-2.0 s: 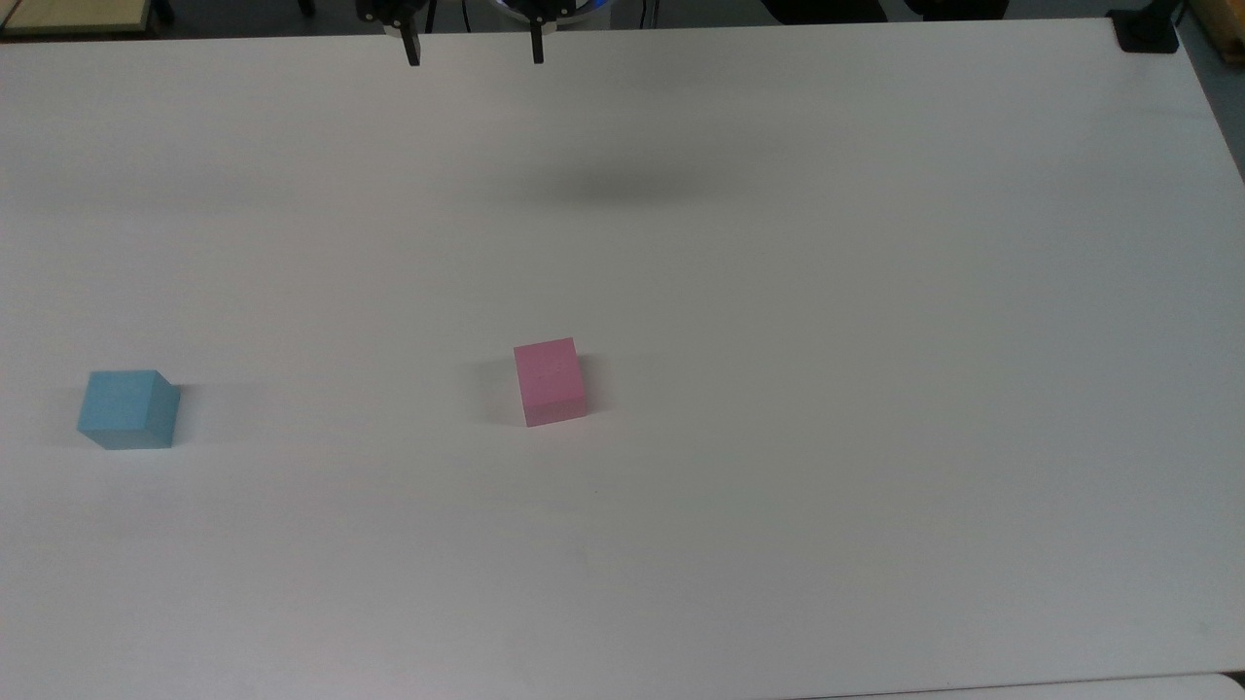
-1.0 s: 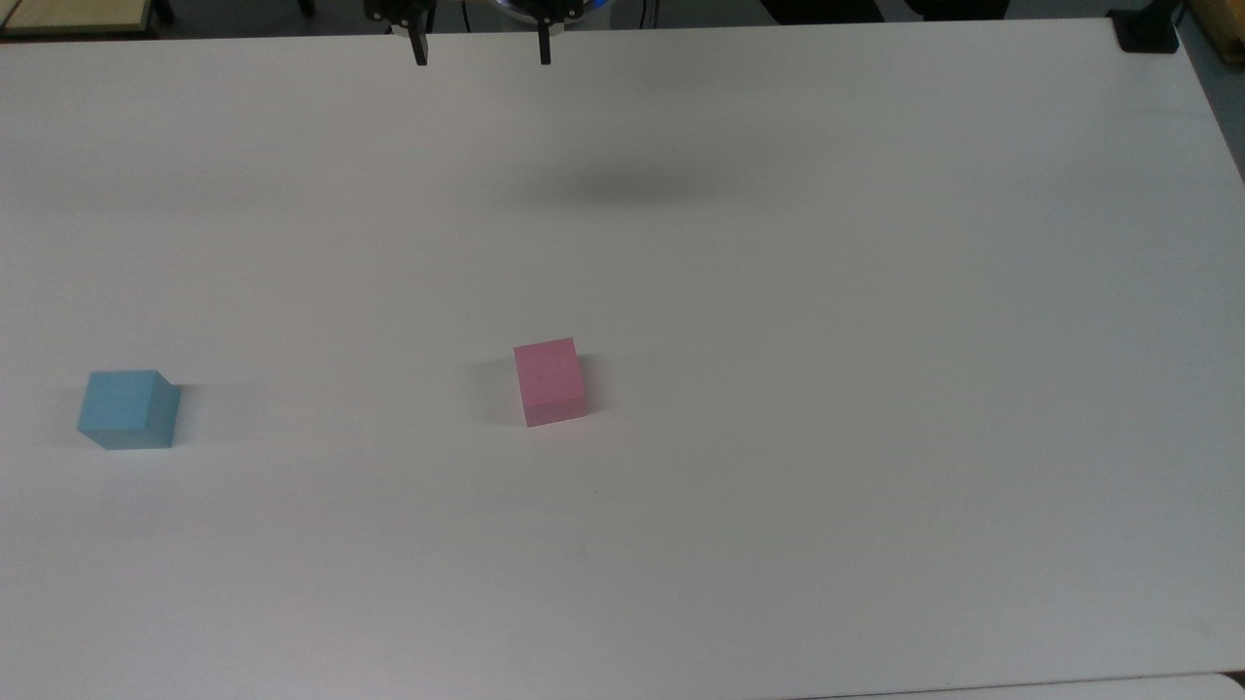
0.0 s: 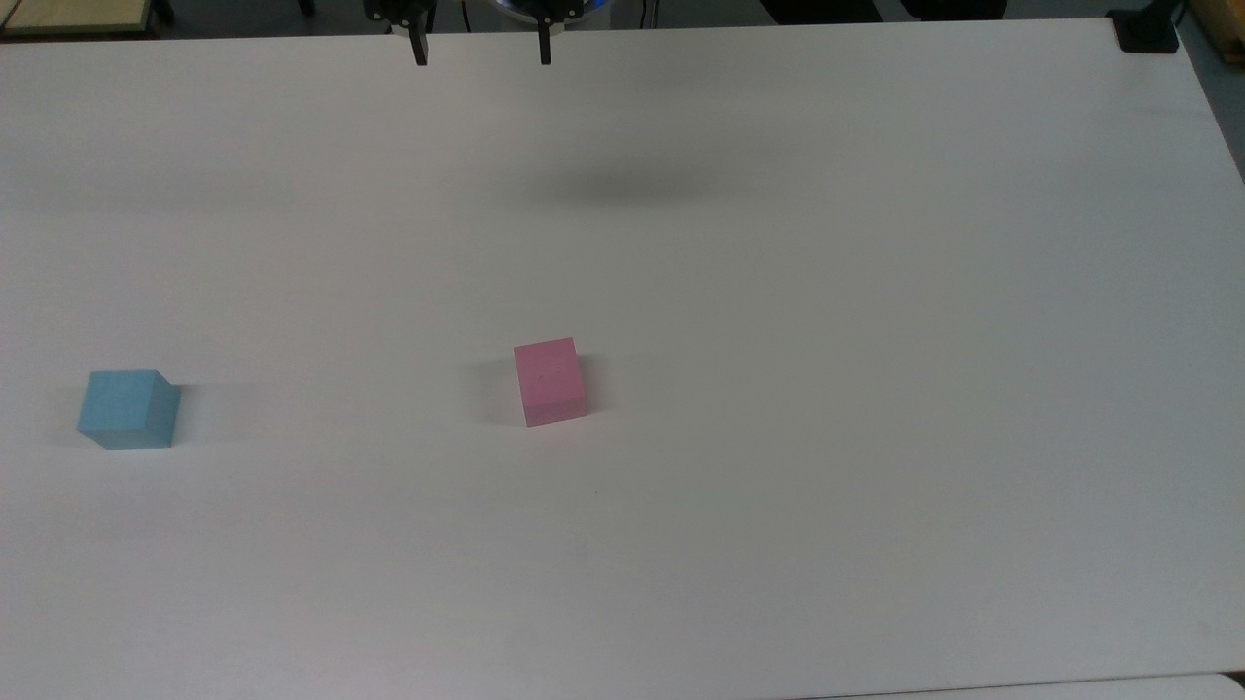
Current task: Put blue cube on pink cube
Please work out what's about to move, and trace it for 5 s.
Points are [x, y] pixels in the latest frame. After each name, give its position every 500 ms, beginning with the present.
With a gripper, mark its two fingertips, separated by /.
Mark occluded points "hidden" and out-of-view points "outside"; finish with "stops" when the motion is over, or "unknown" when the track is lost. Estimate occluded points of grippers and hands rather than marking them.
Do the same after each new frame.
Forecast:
black robot gripper: [422, 64]/[547, 62] [418, 64]/[543, 62] [414, 64]/[537, 64] [376, 76]/[499, 77] [235, 157]/[355, 175] [93, 253]/[210, 278] [64, 331]/[173, 354] [80, 376]/[185, 397] [80, 391]/[185, 410] [73, 393]/[169, 413] [72, 382]/[143, 409]

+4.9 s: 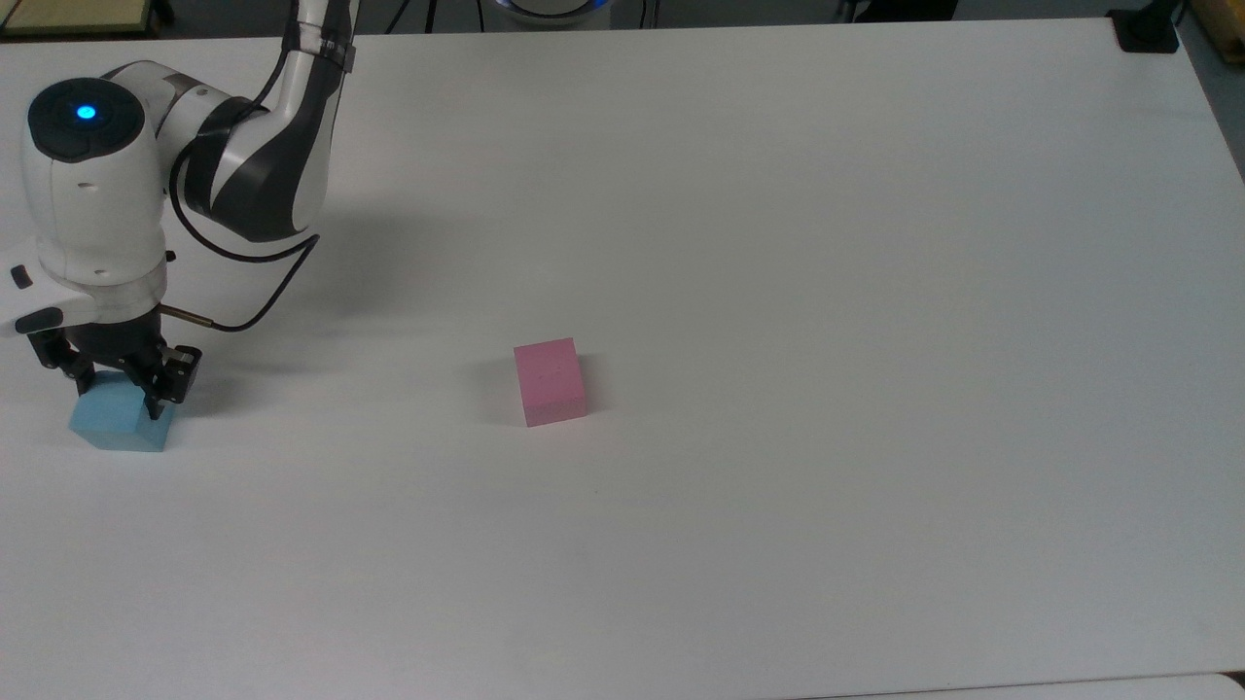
blue cube: [121, 412] [82, 379] [173, 282] [306, 192] [452, 187] [504, 268] [517, 315] [535, 336] [551, 345] stops
black robot gripper: [84, 393]/[154, 418] [41, 354]/[115, 385] [128, 255]/[206, 286] [258, 171]/[342, 196] [408, 169]/[489, 191] [465, 254]/[540, 271] [479, 307]/[553, 318] [498, 331]/[571, 336] [510, 341]/[584, 344] [495, 332]/[586, 338] [478, 305]/[586, 314]

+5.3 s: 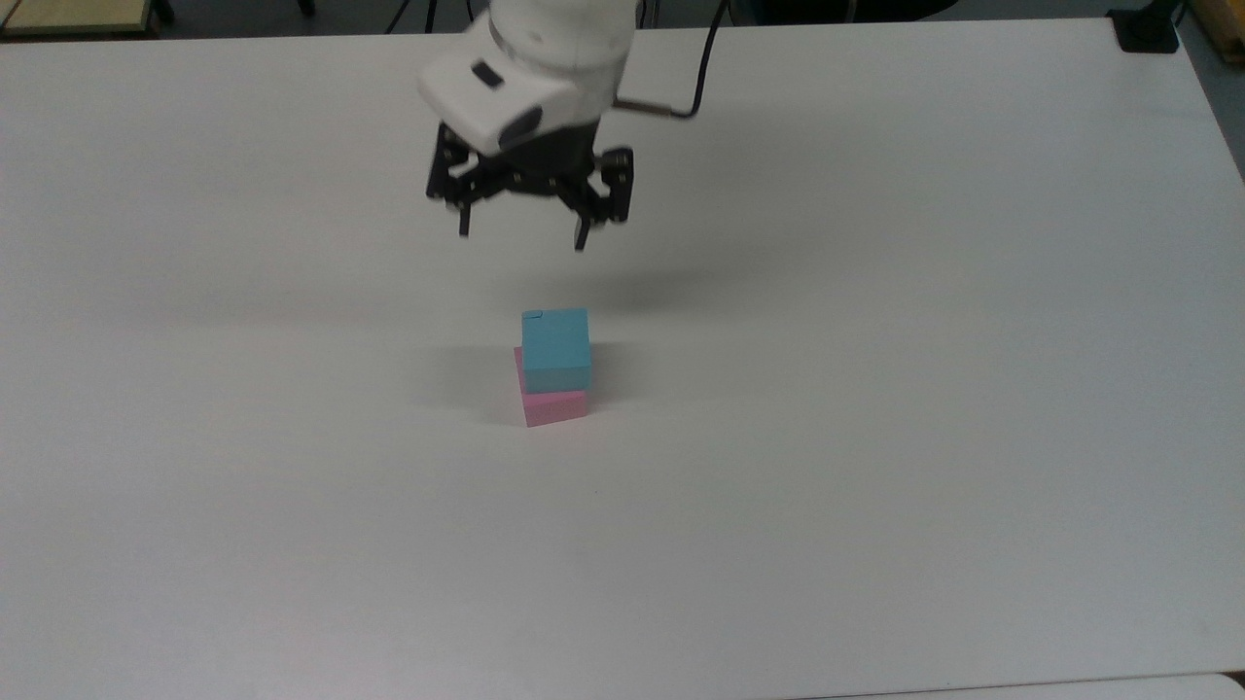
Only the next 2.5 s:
black robot gripper: [463, 235]/[580, 249] [411, 18]/[536, 40] [395, 1]/[519, 11] [385, 27]/[509, 39] [383, 16]/[508, 23] [383, 16]/[508, 23]

